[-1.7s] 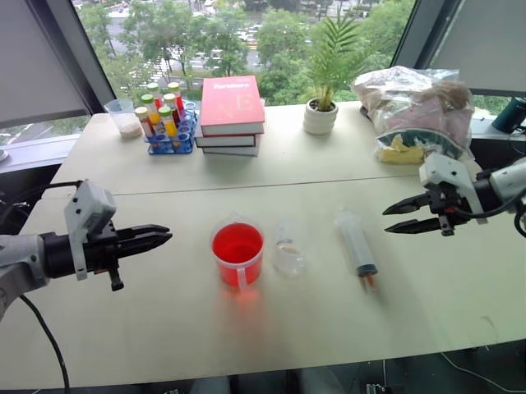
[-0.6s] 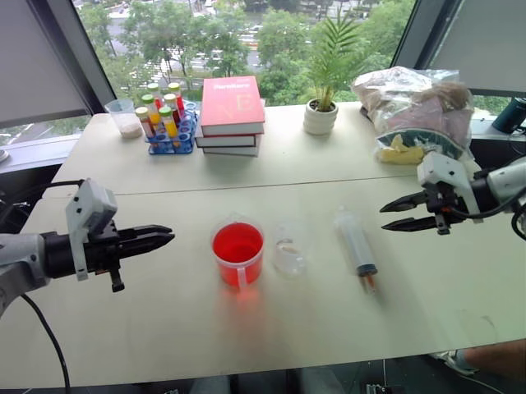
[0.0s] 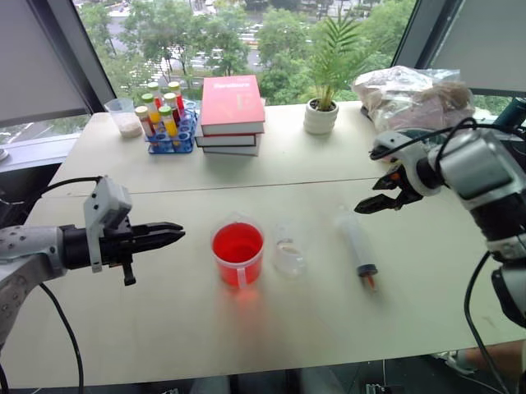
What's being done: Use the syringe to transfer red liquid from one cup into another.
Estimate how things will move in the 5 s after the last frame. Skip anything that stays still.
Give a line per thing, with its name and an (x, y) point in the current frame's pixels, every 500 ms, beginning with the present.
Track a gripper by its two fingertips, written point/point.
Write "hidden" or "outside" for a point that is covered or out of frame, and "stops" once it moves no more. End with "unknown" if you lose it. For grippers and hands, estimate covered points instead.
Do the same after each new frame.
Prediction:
large clear plastic syringe: (356, 246) (356, 246) (356, 246) (356, 238) (330, 178) (276, 129) (243, 173) (232, 192) (226, 203) (229, 204) (233, 201)
left gripper: (186, 233)/(183, 227) (187, 235)/(184, 230) (188, 237)/(185, 232) (188, 237)/(184, 232) (184, 226)/(181, 221) (183, 204)/(180, 199) (192, 189)/(189, 180) (205, 182)/(197, 154) (215, 175)/(205, 148) (221, 169)/(216, 161) (229, 161)/(225, 156)
right gripper: (354, 210)/(372, 188) (348, 221)/(364, 202) (341, 233)/(356, 216) (336, 232)/(349, 217) (310, 177)/(323, 163) (258, 139)/(275, 122) (227, 186)/(246, 164) (217, 203)/(233, 181) (212, 214)/(227, 192) (215, 215)/(230, 193) (219, 212)/(234, 191)

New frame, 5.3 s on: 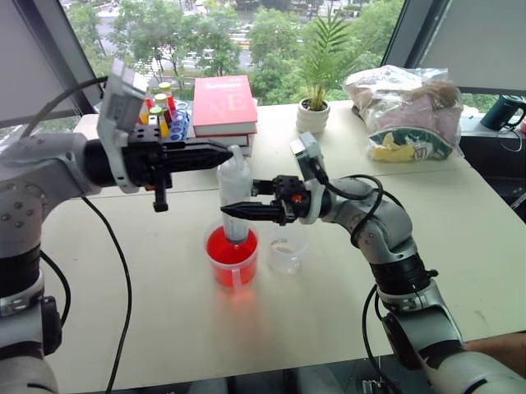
large clear plastic syringe: (235, 197) (235, 198) (237, 196) (238, 196) (240, 192) (246, 172) (252, 153) (285, 167) (287, 172) (288, 176) (289, 181)
left gripper: (233, 154)/(228, 148) (233, 154)/(229, 148) (234, 150)/(229, 145) (234, 146)/(230, 141) (230, 142)/(226, 135) (215, 152)/(205, 132) (200, 163)/(183, 130) (248, 140)/(234, 108) (273, 126)/(258, 99) (295, 130)/(281, 101) (294, 130)/(289, 119)
right gripper: (220, 209)/(236, 187) (221, 210)/(236, 188) (221, 209)/(238, 186) (223, 210)/(239, 188) (226, 212)/(241, 190) (231, 195)/(248, 174) (237, 178)/(254, 158) (269, 185)/(286, 167) (271, 189)/(288, 172) (272, 191)/(288, 175) (273, 196)/(289, 180)

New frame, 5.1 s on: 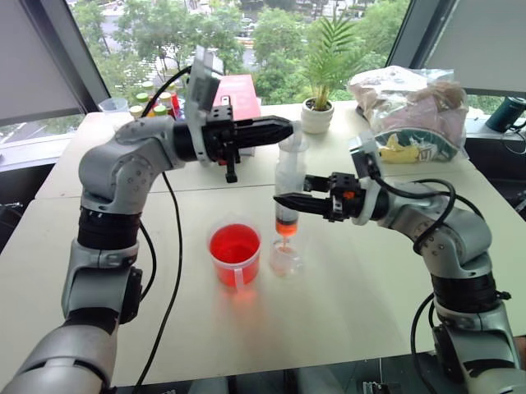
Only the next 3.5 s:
large clear plastic syringe: (289, 182) (292, 190) (292, 192) (294, 188) (314, 172) (338, 157) (354, 209) (357, 250)
left gripper: (294, 130)/(291, 123) (291, 145)/(288, 139) (292, 150)/(289, 144) (296, 156)/(288, 140) (272, 180)/(255, 154) (235, 192)/(215, 165) (225, 205)/(204, 175) (222, 212)/(200, 180)
right gripper: (273, 197)/(289, 181) (276, 200)/(292, 184) (276, 199)/(292, 182) (278, 193)/(294, 177) (298, 176)/(313, 163) (320, 159)/(334, 150) (335, 204)/(348, 193) (334, 243)/(358, 222)

